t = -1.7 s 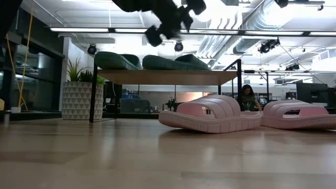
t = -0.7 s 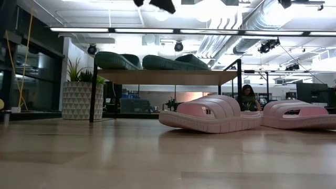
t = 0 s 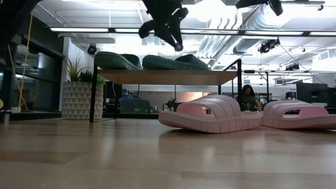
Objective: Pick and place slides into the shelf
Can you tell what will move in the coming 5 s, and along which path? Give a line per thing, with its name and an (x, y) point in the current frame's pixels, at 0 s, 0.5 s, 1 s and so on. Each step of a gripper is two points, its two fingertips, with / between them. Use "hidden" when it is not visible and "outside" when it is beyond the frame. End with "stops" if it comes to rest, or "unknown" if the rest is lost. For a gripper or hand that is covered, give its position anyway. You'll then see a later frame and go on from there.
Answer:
green slide sandal: (176, 62) (176, 62) (176, 62) (173, 62) (167, 62) (162, 62) (158, 62) (153, 61) (149, 60) (144, 59) (141, 59)
green slide sandal: (119, 61) (119, 61) (119, 61) (119, 61) (118, 61) (115, 61) (113, 61) (110, 61) (108, 61) stops
wooden shelf with black frame: (167, 82) (167, 82) (167, 82) (167, 82) (166, 82) (164, 82) (161, 82) (159, 82) (157, 82) stops
robot's left gripper: (180, 43)/(176, 46) (186, 53)/(182, 56) (185, 60)/(181, 62) (181, 60)/(181, 60) (171, 61)/(171, 61) (161, 62)/(161, 62) (155, 63)/(155, 63) (152, 62)/(152, 62) (148, 61)/(148, 61) (145, 58)/(145, 58) (142, 58)/(142, 58)
robot's right gripper: (235, 8)/(235, 9) (233, 12)/(233, 12) (233, 12)/(233, 12) (233, 12)/(233, 12) (233, 12)/(233, 12) (232, 12)/(232, 12) (232, 12)/(232, 12) (231, 13)/(231, 13) (231, 14)/(231, 14) (231, 13)/(231, 13) (228, 31)/(228, 31)

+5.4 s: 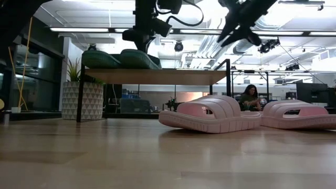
robot's left gripper: (142, 58)/(142, 58) (142, 58)/(142, 58) (141, 58)/(141, 58) (139, 58)/(139, 58) (139, 58)/(139, 58) (142, 58)/(140, 59) (145, 58)/(142, 60) (147, 57)/(144, 60) (156, 47)/(153, 50) (175, 40)/(175, 42) (170, 48)/(172, 49)
robot's right gripper: (216, 42)/(219, 46) (208, 56)/(211, 59) (215, 63)/(217, 65) stops

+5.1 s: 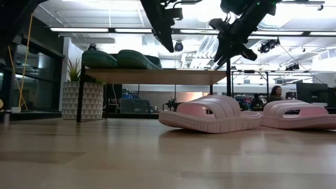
robot's left gripper: (171, 50)/(172, 51) (173, 57)/(175, 57) (170, 63)/(171, 64) (161, 66)/(163, 67) (171, 64)/(172, 63) (160, 67)/(161, 68) (159, 67)/(160, 68) (162, 64)/(164, 65) (172, 24)/(174, 23) (176, 7)/(174, 4) outside
robot's right gripper: (215, 63)/(217, 65) (215, 63)/(217, 65) (215, 63)/(217, 65) (215, 63)/(217, 65) (215, 63)/(217, 65) (215, 63)/(217, 65) (215, 63)/(217, 65) (215, 63)/(217, 65) (212, 59)/(214, 61) (243, 40)/(245, 42) (277, 48)/(278, 52)

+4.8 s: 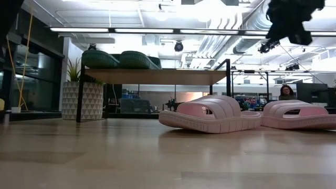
robot's left gripper: (174, 0)/outside outside outside outside outside outside outside outside outside outside outside
robot's right gripper: (267, 40)/(269, 43) (289, 62)/(290, 66) (287, 80)/(288, 86) (284, 86)/(285, 91) (276, 75)/(278, 81) (261, 37)/(261, 46) (254, 51)/(255, 60) (236, 70)/(240, 78) (222, 81)/(226, 89) (223, 91)/(227, 99) (223, 95)/(228, 102)

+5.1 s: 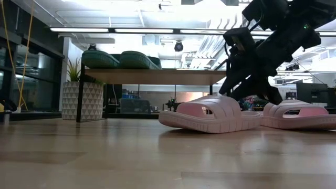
pink slide sandal: (211, 115) (211, 115) (210, 116) (209, 117) (209, 118) (208, 118) (207, 118) (206, 116) (205, 114) (201, 69) (209, 50)
robot's right gripper: (222, 93)/(227, 100) (224, 93)/(229, 100) (225, 96)/(230, 104) (210, 92)/(215, 101) (187, 93)/(193, 101) (187, 95)/(193, 102) (186, 93)/(193, 101) (189, 96)/(190, 96) (189, 92)/(189, 93) (190, 44)/(190, 44) outside

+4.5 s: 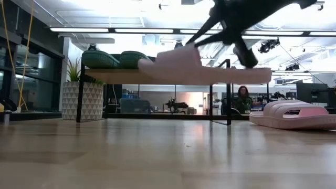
pink slide sandal: (201, 69) (209, 50) (217, 31) (225, 12) (206, 24) (187, 36) (185, 43) (181, 51) (181, 53) (182, 54) (183, 56)
robot's right gripper: (190, 44)/(190, 44) outside outside outside (188, 15)/(188, 15) (183, 26)/(183, 26) (185, 31)/(185, 31) (180, 40)/(180, 40) (179, 41)/(179, 42) (178, 39)/(178, 43) (179, 41)/(179, 45)

